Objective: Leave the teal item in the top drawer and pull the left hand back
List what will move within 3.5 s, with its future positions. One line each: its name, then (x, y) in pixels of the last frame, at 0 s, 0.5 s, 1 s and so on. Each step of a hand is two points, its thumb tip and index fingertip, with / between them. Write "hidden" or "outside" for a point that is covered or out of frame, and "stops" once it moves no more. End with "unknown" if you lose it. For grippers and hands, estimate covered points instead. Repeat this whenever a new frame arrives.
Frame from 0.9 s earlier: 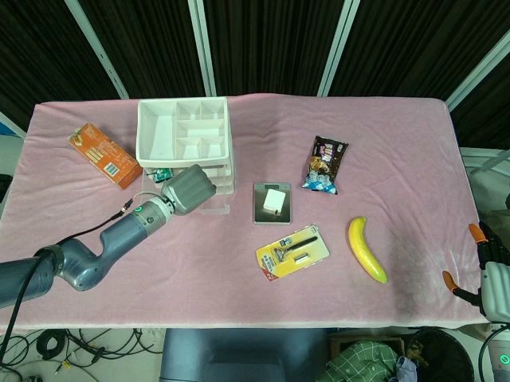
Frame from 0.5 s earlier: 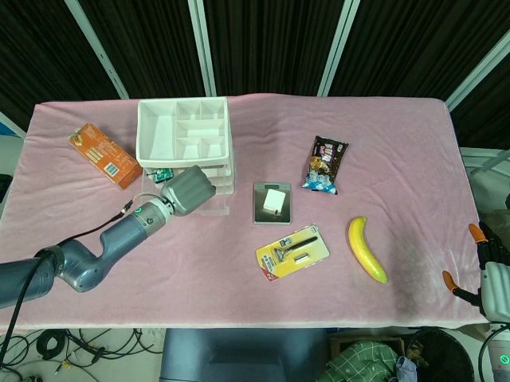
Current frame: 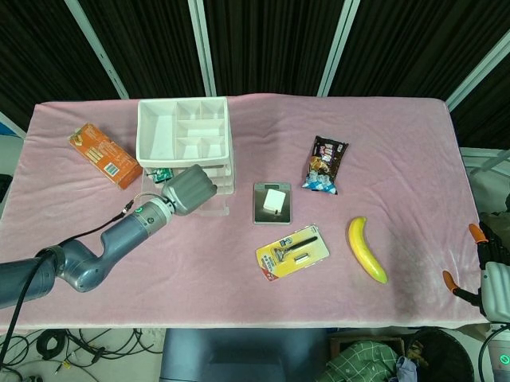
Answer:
small red item: hidden hidden hidden (199, 187) (156, 209) (139, 250) (142, 256) (145, 256)
left robot hand: (209, 194)/(201, 189) (209, 195)/(201, 191) (209, 191)/(201, 187) (206, 183)/(195, 183) (163, 205)/(151, 207) (145, 246)/(134, 247) (147, 251)/(138, 252) (152, 245)/(139, 249)

